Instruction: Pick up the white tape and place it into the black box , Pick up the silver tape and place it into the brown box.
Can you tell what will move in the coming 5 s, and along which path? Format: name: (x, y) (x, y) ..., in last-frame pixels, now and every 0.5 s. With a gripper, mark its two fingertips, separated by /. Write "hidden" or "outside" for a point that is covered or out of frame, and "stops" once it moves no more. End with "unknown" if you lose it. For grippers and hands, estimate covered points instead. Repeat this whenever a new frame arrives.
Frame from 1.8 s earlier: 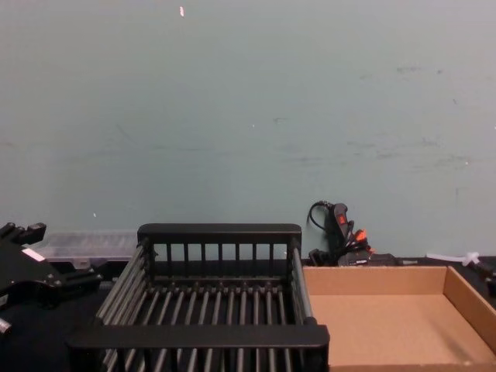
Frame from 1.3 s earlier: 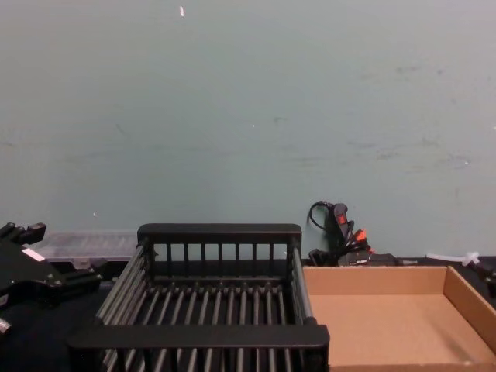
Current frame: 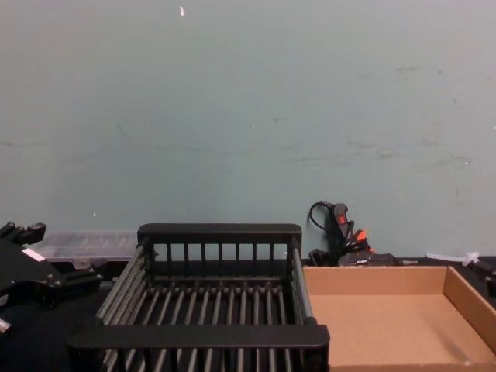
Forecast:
robot's right gripper: (481, 259)/outside (482, 274)/outside (482, 303)/outside outside outside outside outside outside outside outside outside

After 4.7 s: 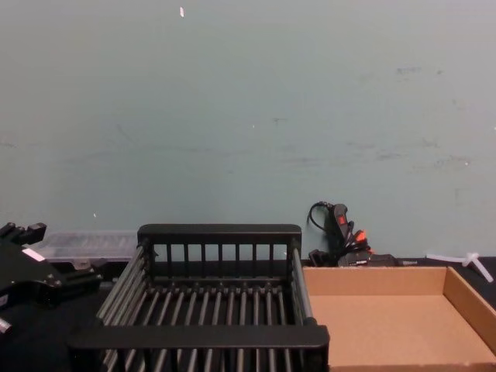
silver tape roll: hidden hidden (494, 366) (475, 297) (452, 251) (433, 253) (429, 277) (425, 300) (423, 314) stops
robot's right gripper: outside outside outside (493, 259)/outside (464, 217)/(474, 213) (439, 228)/(448, 223) (427, 258)/(436, 253) (428, 263)/(437, 258) (414, 268)/(445, 251) (405, 274)/(456, 245) (405, 274)/(456, 245)

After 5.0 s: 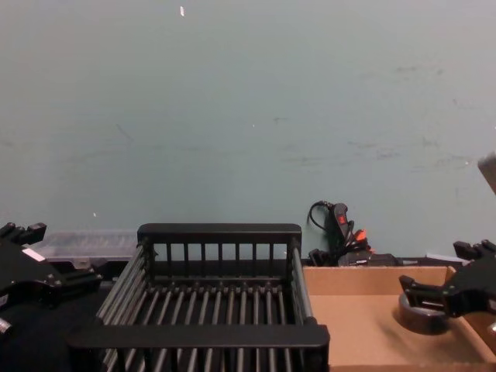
robot's right gripper: (405, 274)/(456, 245) (411, 262)/(464, 233) (401, 267)/(456, 238) (381, 318)/(437, 289) outside outside outside outside outside outside outside

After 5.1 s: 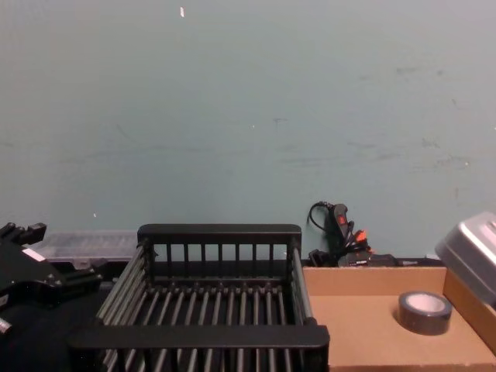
robot's right gripper: outside outside outside outside outside outside outside outside outside outside (353, 369)/(359, 363)

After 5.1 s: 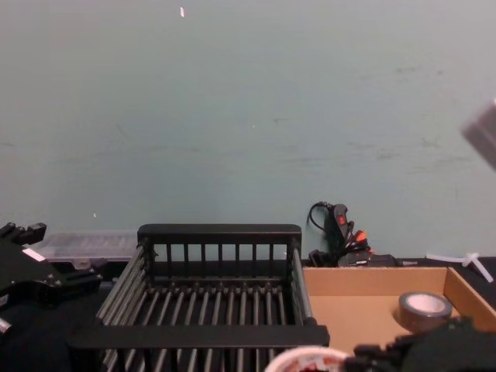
white tape roll: (324, 370) (320, 315) (293, 262) (260, 248) (243, 263) (239, 282) (249, 300) (254, 315) stops
robot's right gripper: (350, 359)/(356, 353) (343, 272)/(349, 267) (315, 222)/(321, 218) (281, 210)/(287, 206) (262, 230)/(268, 226) (259, 242)/(264, 238) (252, 245)/(268, 232) (239, 254)/(279, 224) (237, 252)/(285, 217) (281, 222)/(332, 189) (386, 217)/(443, 186)

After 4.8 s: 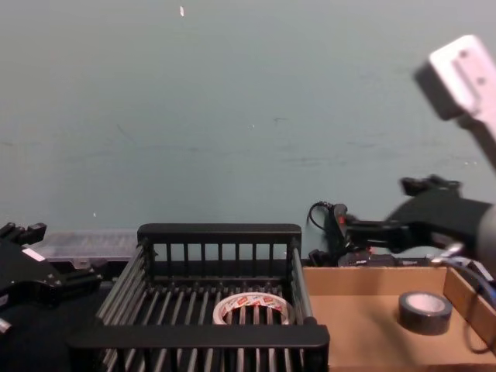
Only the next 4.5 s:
robot's right gripper: (351, 213)/(406, 182) (421, 234)/(481, 203) (438, 267)/outside stops

